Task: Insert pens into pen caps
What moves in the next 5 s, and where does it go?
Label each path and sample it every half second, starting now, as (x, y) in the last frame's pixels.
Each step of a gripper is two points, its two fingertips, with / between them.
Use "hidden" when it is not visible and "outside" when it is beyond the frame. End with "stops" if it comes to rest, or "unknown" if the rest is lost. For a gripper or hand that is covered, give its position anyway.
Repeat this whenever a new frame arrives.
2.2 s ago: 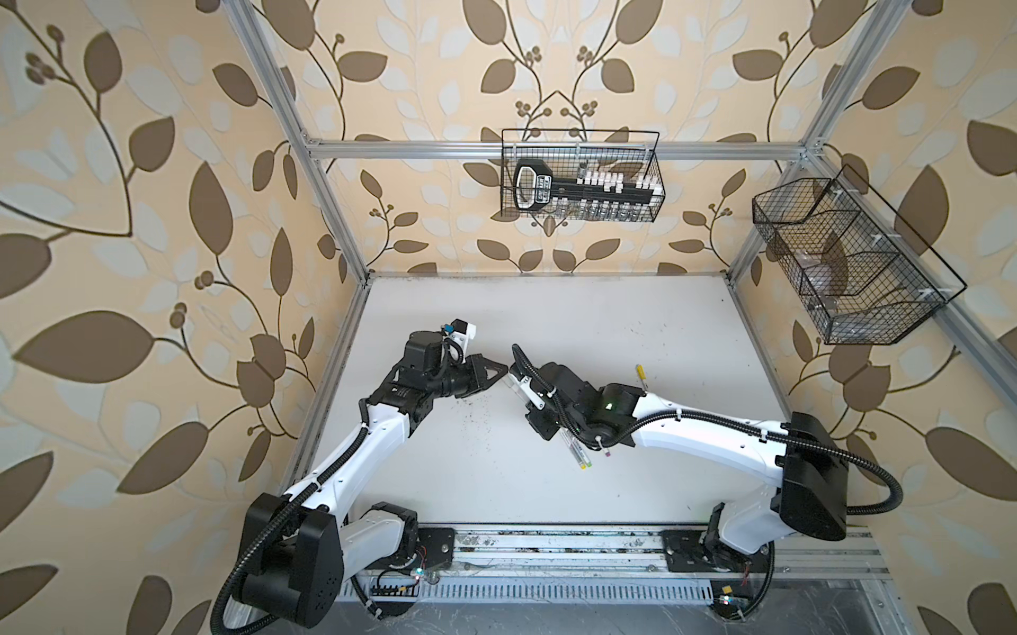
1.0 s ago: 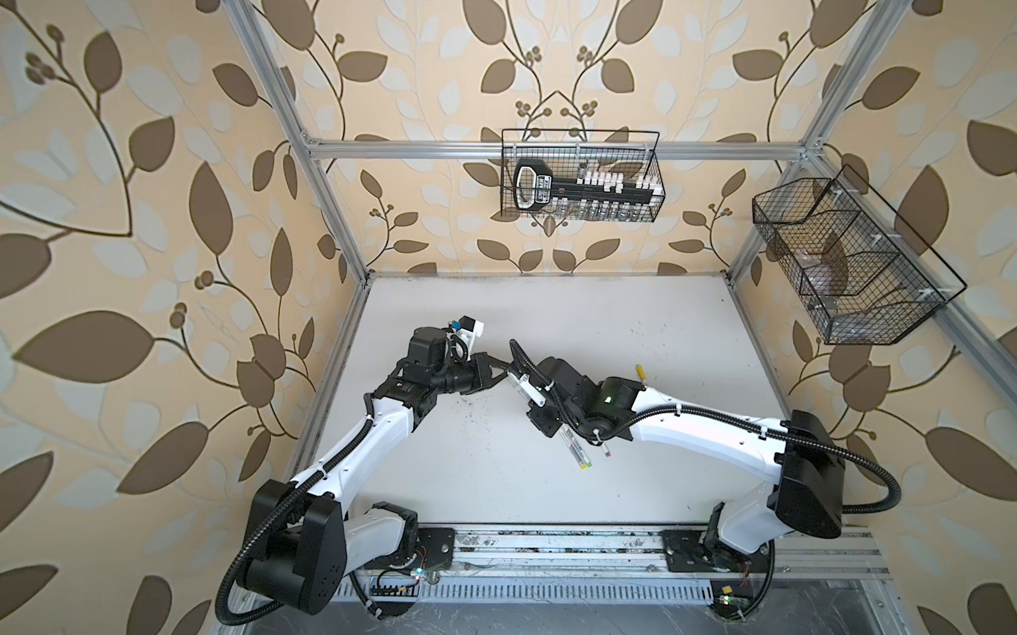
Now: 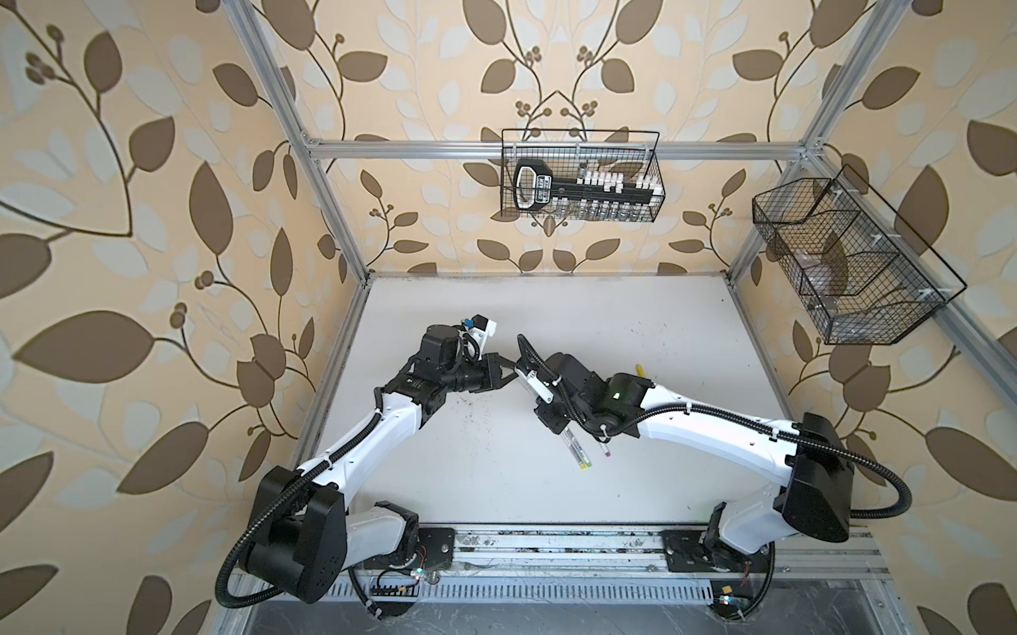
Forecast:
beige pen cap: (520, 378) (523, 373) (522, 372) (542, 367) (582, 374) hidden hidden hidden hidden hidden hidden
white pen with beige tip: (536, 397) (539, 392) (538, 391) (557, 387) (592, 393) (611, 400) (617, 398) (631, 394) (640, 394) stops
robot's left gripper: (522, 372)/(524, 371) (525, 364)/(527, 364) (526, 365)/(528, 365) (513, 383)/(536, 376) (505, 385)/(529, 377) (506, 387)/(531, 377) (505, 381)/(529, 373) (504, 381)/(528, 374) (503, 380)/(528, 373) (500, 383)/(526, 374) (475, 389)/(507, 379)
robot's right gripper: (537, 401)/(540, 398) (538, 394)/(540, 391) (538, 394)/(541, 391) (544, 385)/(547, 382) (592, 398)/(595, 396) (618, 427)/(622, 425) (618, 399)/(622, 398) (633, 395)/(637, 393) (637, 397)/(646, 394) (605, 401)/(622, 392) (558, 405)/(576, 394)

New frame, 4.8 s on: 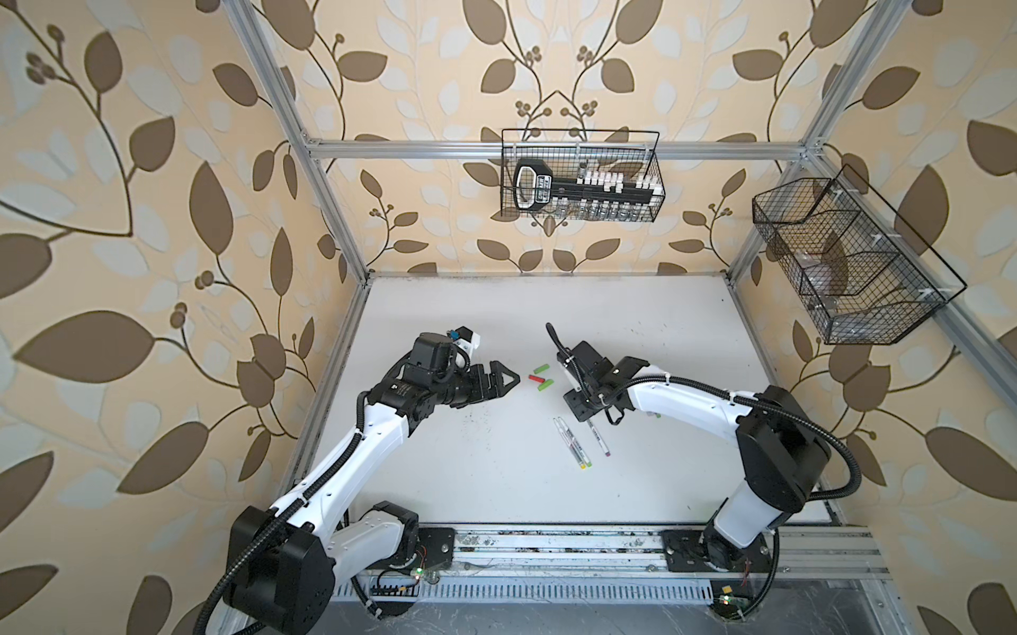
red pen cap: (536, 379) (536, 379) (536, 379) hidden hidden hidden hidden hidden hidden (524, 380) (514, 385)
robot's left gripper: (488, 388)/(517, 379) (464, 401)/(498, 390) (453, 404)/(490, 396) (452, 405)/(489, 397) (453, 404)/(489, 396) (466, 396)/(498, 384) (465, 394)/(497, 382) (465, 394)/(497, 382) (467, 395)/(498, 382) (485, 391)/(506, 379) (497, 383)/(505, 379)
robot's right gripper: (572, 407)/(590, 396) (542, 395)/(560, 384) (533, 382)/(545, 375) (535, 384)/(541, 380) (533, 384)/(536, 381) (527, 383)/(535, 379) (530, 391)/(537, 387) (527, 385)/(532, 382) (528, 387)/(532, 385) (523, 394)/(526, 392) (508, 398)/(511, 395)

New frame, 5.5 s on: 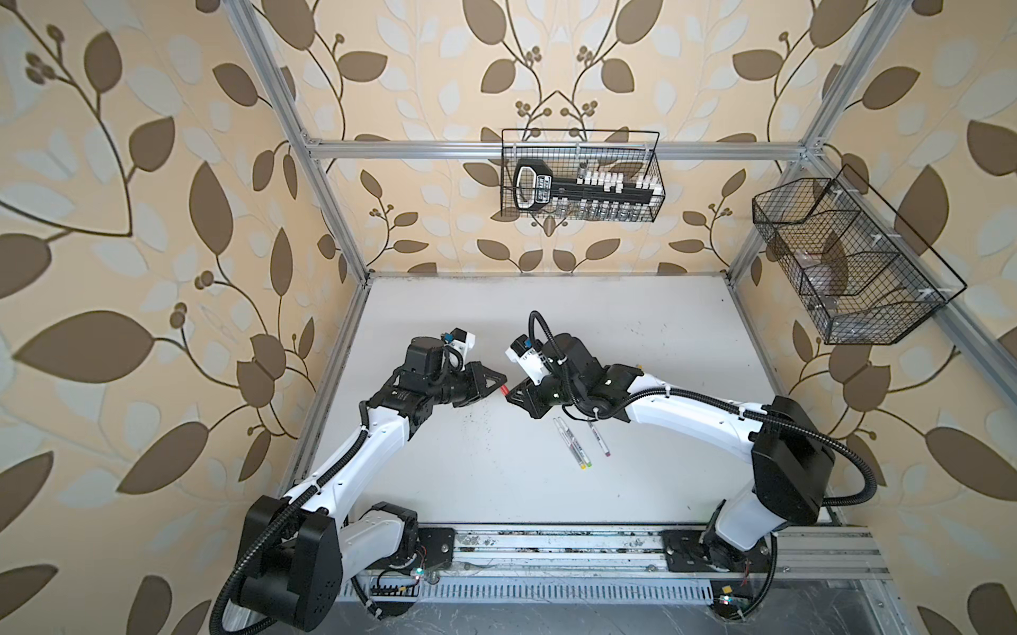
white pen with red tip: (596, 432) (596, 432) (596, 432) (596, 432) (594, 431) (584, 424) (567, 418) (548, 418) (541, 417) stops
robot's right gripper: (506, 399)/(511, 396) (555, 413)/(568, 408) (596, 435)/(610, 429) (595, 438)/(604, 434) (585, 429)/(590, 427) (579, 426)/(582, 425) (566, 412)/(568, 411) (541, 419)/(542, 418) stops

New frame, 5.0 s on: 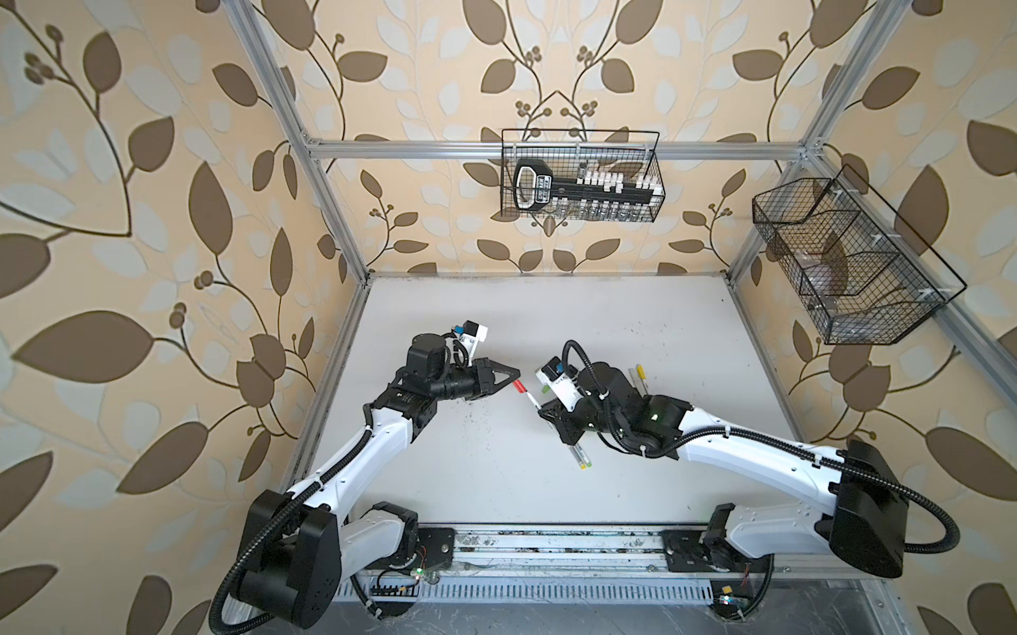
red pen cap: (518, 386) (518, 386) (516, 385) (515, 384) (515, 384) (516, 385) (515, 389) (512, 399) (509, 408) stops
white pen with red tip: (540, 413) (540, 413) (539, 412) (539, 411) (537, 413) (537, 413) (540, 413) (546, 412) (553, 411) (558, 412) (563, 413)
robot's left gripper: (517, 375)/(519, 374) (516, 375)/(518, 374) (515, 375)/(517, 374) (512, 373)/(514, 372) (512, 373)/(514, 372) (514, 374)/(516, 373) (514, 373)/(516, 372) (515, 373)/(517, 372) (508, 395)/(510, 393) (503, 411)/(508, 407) (501, 400)/(517, 386)

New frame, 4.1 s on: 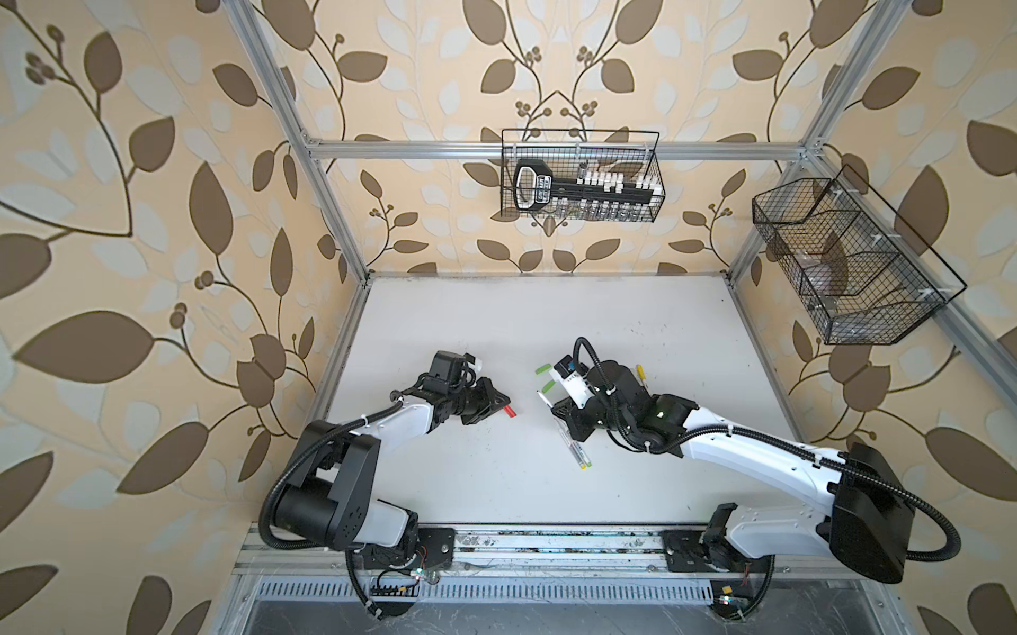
red pen cap: (508, 410) (510, 410) (512, 410) (514, 411) (517, 418) (521, 426) (523, 430) (524, 430) (516, 425) (496, 425) (485, 411)
white pen with red tip: (555, 411) (559, 412) (564, 413) (568, 414) (569, 414) (570, 414) (572, 414) (577, 413) (572, 422) (548, 444) (516, 446)
robot's left gripper: (506, 403)/(509, 401) (502, 408)/(511, 400) (504, 396)/(521, 383) (517, 394)/(534, 382) (512, 414)/(530, 403) (518, 426)/(534, 419) (522, 426)/(531, 426) (522, 426)/(528, 426) (515, 422)/(519, 421) (495, 423)/(499, 421) (481, 408)/(484, 405)
robot's right gripper: (553, 411)/(554, 410) (557, 413)/(557, 413) (562, 415)/(562, 414) (566, 413)/(566, 412) (566, 413)/(566, 412) (566, 414)/(567, 413) (569, 415)/(570, 414) (574, 412)/(575, 412) (570, 422)/(571, 421) (543, 446)/(544, 445) (512, 446)/(513, 445)

